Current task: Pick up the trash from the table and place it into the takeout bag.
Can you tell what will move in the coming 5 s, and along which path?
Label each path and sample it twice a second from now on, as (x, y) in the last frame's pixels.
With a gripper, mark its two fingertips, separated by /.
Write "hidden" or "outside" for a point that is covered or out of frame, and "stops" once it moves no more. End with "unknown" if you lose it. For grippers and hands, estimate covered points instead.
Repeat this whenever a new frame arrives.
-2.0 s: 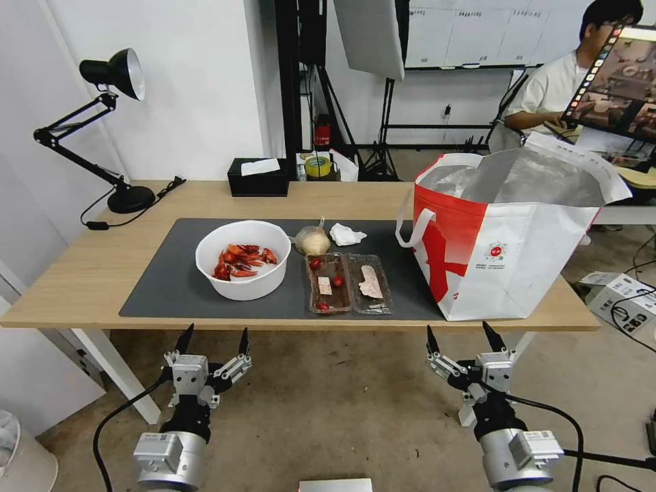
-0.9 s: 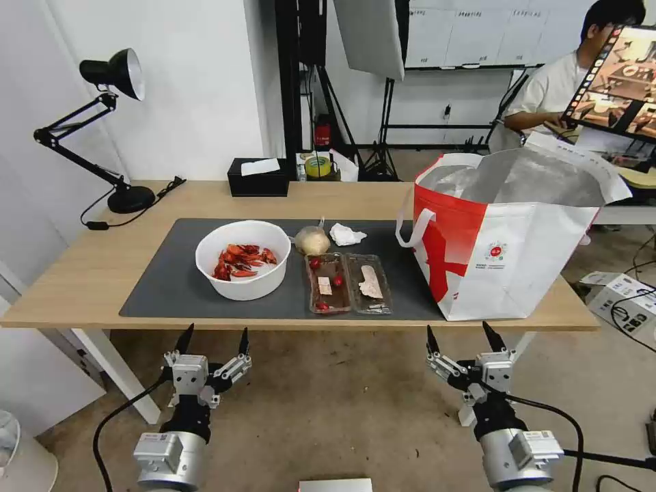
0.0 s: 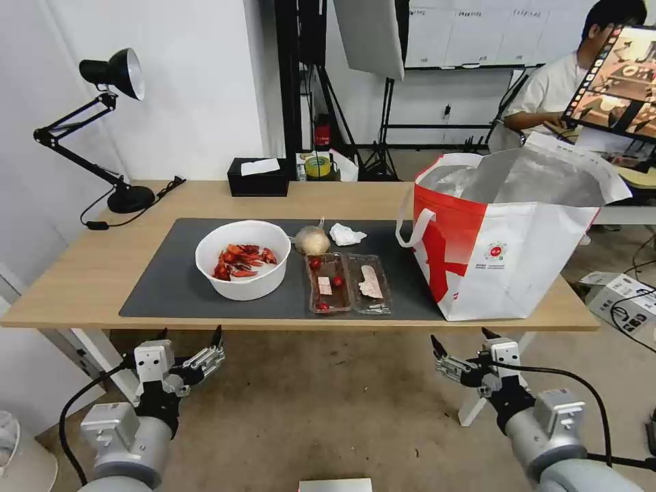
robot's left gripper: (163, 335)/(219, 330) (179, 331)/(233, 328) (180, 329)/(234, 326) (172, 330)/(227, 329) (164, 330)/(218, 328) (156, 335)/(210, 332) (151, 337)/(205, 334) (150, 342)/(204, 338) stops
robot's right gripper: (484, 330)/(433, 336) (460, 306)/(414, 315) (455, 307)/(414, 304) (422, 308)/(413, 277) (394, 317)/(389, 281) (372, 324)/(370, 287) (367, 323)/(367, 285) (368, 319)/(369, 281) (370, 317)/(373, 280) (363, 318)/(365, 282) (364, 317)/(365, 280)

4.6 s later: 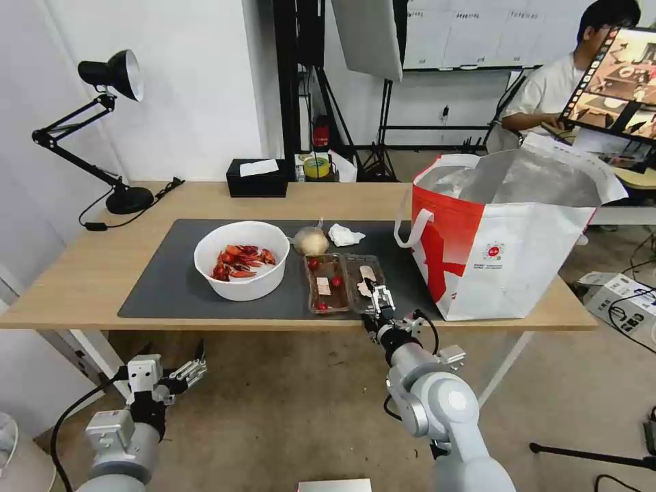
clear plastic clamshell box: (347, 284) (347, 283) (347, 283) (348, 282) (344, 278) (331, 274) (322, 275) stops
robot's left gripper: (151, 345)/(204, 341) (151, 345)/(203, 341) (152, 346)/(204, 342) (151, 346)/(203, 343) (149, 346)/(202, 342) (148, 345)/(201, 342) (144, 347)/(198, 343) (135, 339)/(191, 335) (127, 329)/(185, 325) (137, 320)/(194, 318) (151, 314)/(206, 314)
robot's right gripper: (362, 318)/(364, 282) (364, 316)/(366, 280) (368, 313)/(370, 276) (371, 309)/(372, 273) (372, 299)/(371, 263) (353, 282)/(348, 247) (336, 288)/(326, 254) (344, 256)/(330, 225) (329, 196)/(307, 199) (320, 230)/(319, 231) (321, 249)/(320, 249)

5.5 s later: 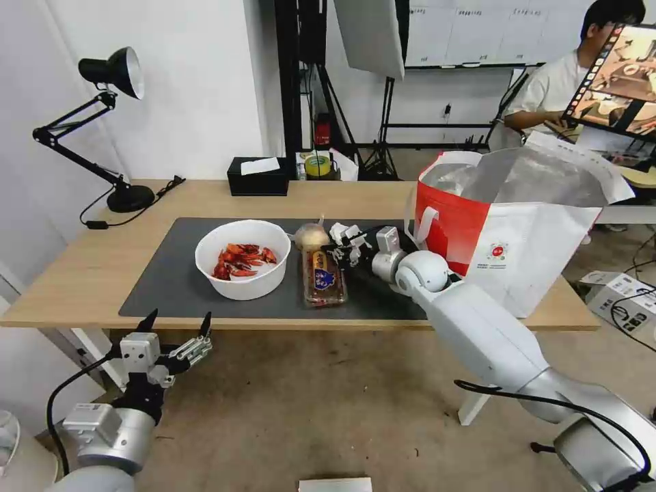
robot's left gripper: (156, 313)/(211, 314) (183, 298)/(233, 299) (263, 291)/(293, 284) (273, 298)/(301, 291) (283, 291)/(312, 284) (288, 287)/(317, 279) (296, 286)/(322, 271) (300, 286)/(326, 270) (299, 286)/(326, 270) (303, 286)/(328, 272) (311, 281)/(322, 274)
robot's right gripper: (324, 248)/(323, 248) (325, 240)/(325, 240) (320, 233)/(320, 233) (315, 237)/(315, 237) (318, 236)/(317, 236) (323, 234)/(323, 234) (324, 238)/(324, 238) (325, 238)/(325, 238) (325, 237)/(325, 237) (327, 238)/(327, 238) (328, 243)/(328, 243)

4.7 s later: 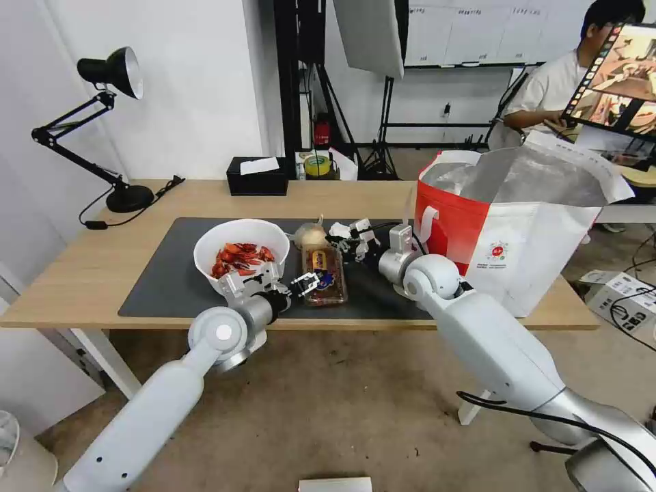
clear plastic clamshell box: (324, 276) (328, 277) (327, 280) (325, 275) (323, 272) (311, 264) (303, 247) (319, 204) (336, 160) (420, 127) (466, 130)
robot's left gripper: (307, 284)/(326, 273) (315, 280)/(320, 277) (317, 280)/(317, 280) (318, 274)/(318, 274) (312, 274)/(312, 274) (289, 268)/(289, 268) (286, 256)/(286, 256) (286, 227)/(286, 227) (322, 166)/(322, 166) (418, 128)/(418, 128) (452, 132)/(452, 132)
robot's right gripper: (328, 239)/(328, 239) (328, 245)/(328, 245) (329, 247)/(329, 247) (330, 242)/(330, 242) (332, 224)/(332, 224) (362, 221)/(362, 221) (384, 266)/(379, 267) (424, 287)/(394, 294) (471, 315)/(423, 327) (460, 332)/(412, 344) (456, 335)/(409, 347)

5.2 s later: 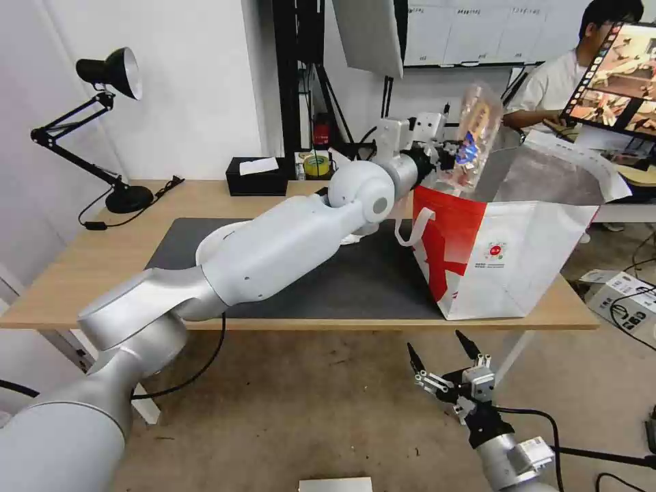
clear plastic clamshell box: (474, 140) (500, 161) hidden hidden hidden hidden hidden hidden hidden hidden hidden
robot's left gripper: (460, 142)/(460, 142) (480, 166)/(487, 168) (456, 136)/(492, 145) (353, 150)/(401, 170) (251, 211)/(297, 229) (194, 260)/(245, 273) (169, 314)/(221, 323) (174, 328)/(224, 339) (178, 326)/(227, 338) (185, 318)/(234, 331) (180, 315)/(229, 327)
robot's right gripper: (456, 334)/(409, 346) (456, 333)/(411, 345) (454, 328)/(408, 340) (456, 318)/(409, 332) (449, 314)/(401, 327) (462, 313)/(413, 324) (469, 325)/(420, 333) (466, 336)/(418, 343) (465, 336)/(417, 344) (464, 325)/(415, 333) (430, 284)/(385, 297)

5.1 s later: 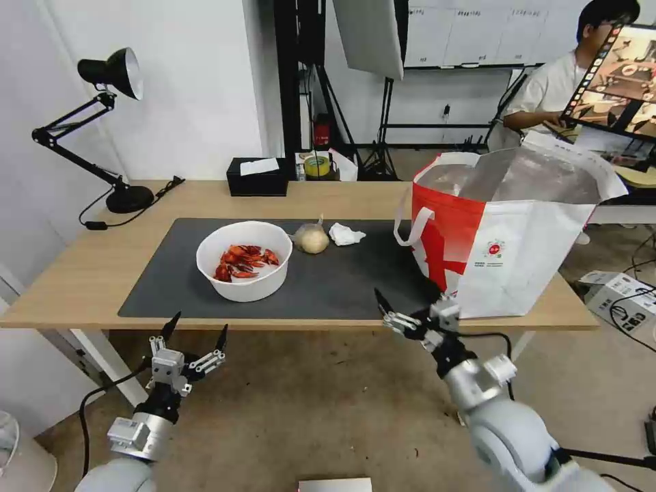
robot's right gripper: (421, 278)/(377, 292) (378, 247)/(339, 259) (364, 220)/(327, 225) (364, 229)/(329, 231) (368, 228)/(333, 230) (372, 229)/(338, 233) (369, 232)/(336, 235) (362, 228)/(329, 232) (361, 231)/(328, 235) (358, 233)/(332, 236) (353, 234)/(345, 235)

